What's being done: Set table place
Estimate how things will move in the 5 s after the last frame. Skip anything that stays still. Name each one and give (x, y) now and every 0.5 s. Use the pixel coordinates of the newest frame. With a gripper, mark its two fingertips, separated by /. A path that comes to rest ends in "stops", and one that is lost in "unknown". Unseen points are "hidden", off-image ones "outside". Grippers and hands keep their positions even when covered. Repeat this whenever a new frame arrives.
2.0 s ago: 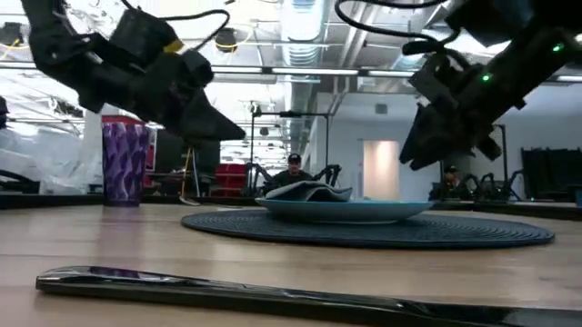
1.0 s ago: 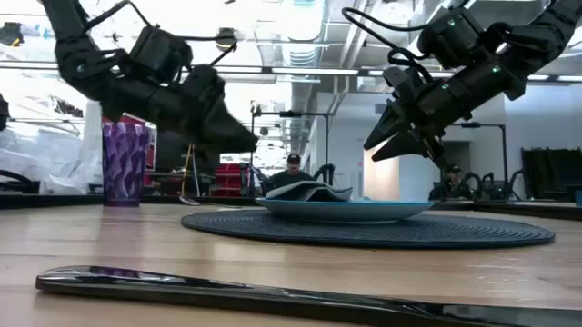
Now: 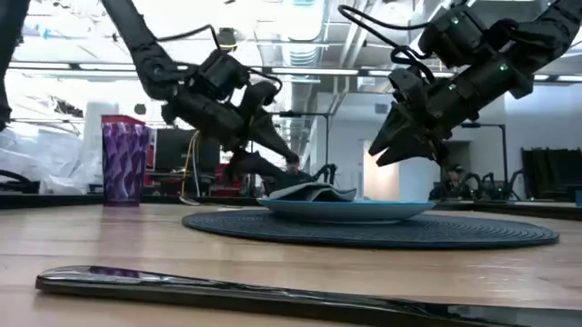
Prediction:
grey folded cloth napkin: (312, 193) (315, 193) (319, 194) (314, 193) (304, 190) (293, 187) (265, 191) (225, 199) (185, 207) (173, 210) (178, 211)
left gripper: (298, 161)/(289, 177) (297, 169)/(287, 184) (295, 178)/(285, 190) (296, 179)/(283, 189) (299, 174)/(282, 182) (302, 170)/(281, 175) (276, 174)/(257, 178) (232, 184)/(218, 186) (188, 193)/(179, 195) (171, 196)/(161, 198) (173, 195)/(156, 199)

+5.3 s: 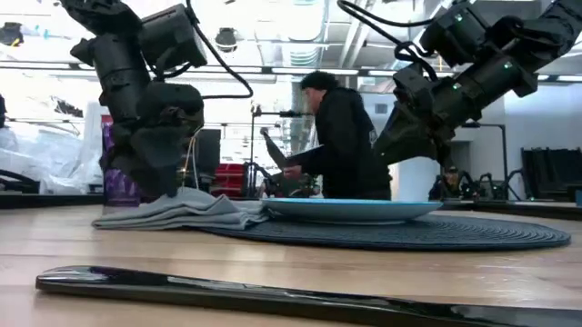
left gripper: (175, 194)/(153, 199) (202, 161)/(187, 168) (230, 127)/(221, 136) (195, 73)/(189, 86) (173, 68)/(167, 84) (142, 70)/(151, 88) (137, 65)/(149, 84) (131, 60)/(145, 81) outside outside outside
right gripper: (371, 152)/(378, 163) (368, 152)/(376, 163) (365, 152)/(373, 163) (367, 142)/(374, 153) (386, 102)/(388, 121) (389, 92)/(393, 112) (389, 93)/(393, 112) (390, 95)/(394, 114) (394, 93)/(398, 113) (420, 78)/(420, 103) (469, 54)/(460, 86)

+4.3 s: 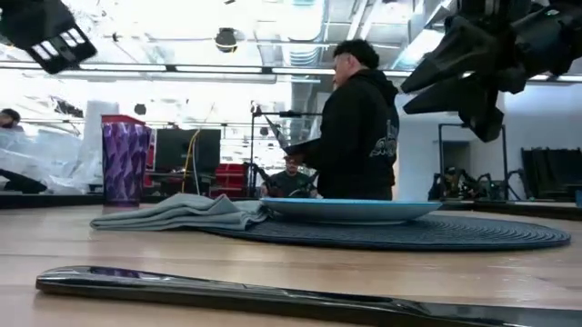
dark metal fork: hidden hidden hidden hidden hidden hidden hidden (13, 107) (120, 112) (208, 150) (213, 185)
left gripper: outside outside outside outside outside outside outside outside (187, 117)/(181, 121) (230, 151)/(223, 153) (227, 184)/(220, 185)
right gripper: (401, 88)/(404, 110) (449, 64)/(444, 93) (498, 39)/(485, 76) (527, 9)/(517, 63) (527, 9)/(512, 63) (526, 9)/(510, 63) (526, 9)/(510, 63) (526, 11)/(511, 65) (531, 35)/(513, 77) (551, 35)/(529, 76) (566, 31)/(541, 73)

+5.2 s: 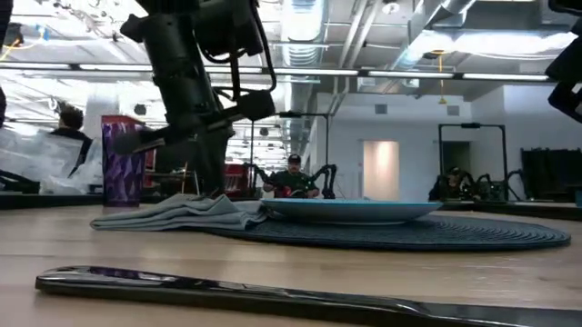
left gripper: (221, 196)/(213, 197) (225, 196)/(212, 198) (236, 175)/(220, 179) (256, 124)/(242, 129) (241, 102)/(232, 109) (217, 87)/(213, 97) (193, 73)/(195, 85) (190, 78)/(190, 91) (188, 81)/(188, 93) stops
right gripper: (571, 30)/(546, 72) (573, 30)/(547, 73) (563, 37)/(539, 78) (533, 56)/(517, 89) (460, 76)/(451, 102) (375, 96)/(375, 115) (291, 116)/(298, 128) (259, 139)/(265, 148) (238, 152)/(246, 159) (226, 159)/(235, 165) (226, 153)/(237, 158)

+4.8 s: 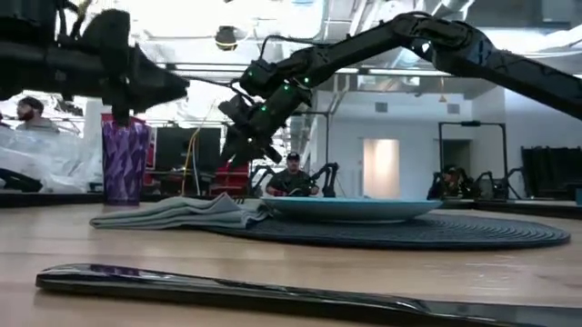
dark metal table knife: (318, 302) (318, 302) (318, 302) (318, 302) (318, 302) (318, 302) (318, 302) (318, 304) (291, 305) (278, 306) (268, 306)
left gripper: (189, 83)/(186, 94) (184, 88)/(183, 99) (179, 92)/(179, 105) (176, 95)/(177, 109) (176, 95)/(177, 108) (175, 93)/(177, 107) (170, 93)/(174, 108) (163, 92)/(168, 107) (157, 90)/(164, 105) stops
right gripper: (218, 163)/(229, 168) (239, 137)/(248, 144) (259, 111)/(267, 119) (302, 73)/(307, 86) (412, 92)/(420, 98) (417, 158)/(427, 155) (355, 206)/(367, 202) (418, 323)/(409, 304) (331, 294)/(338, 286) (428, 294)/(427, 284) (461, 274)/(461, 268)

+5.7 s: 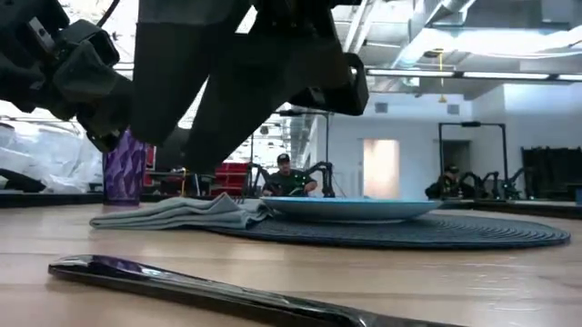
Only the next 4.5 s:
dark metal table knife: (268, 306) (268, 306) (261, 307) (227, 310) (250, 309) (459, 269) (459, 266) stops
left gripper: (153, 94)/(159, 111) (153, 98)/(160, 114) (152, 99)/(159, 115) (150, 102)/(156, 118) (149, 106)/(156, 122) (149, 107)/(156, 123) (148, 107)/(155, 123) (147, 107)/(154, 123) (146, 107)/(152, 123) (143, 114)/(150, 130)
right gripper: (147, 142)/(196, 170) (215, 198)/(261, 215) (254, 255)/(303, 261) (235, 325)/(296, 310) (276, 325)/(304, 309) (505, 280)/(500, 271) outside outside outside outside

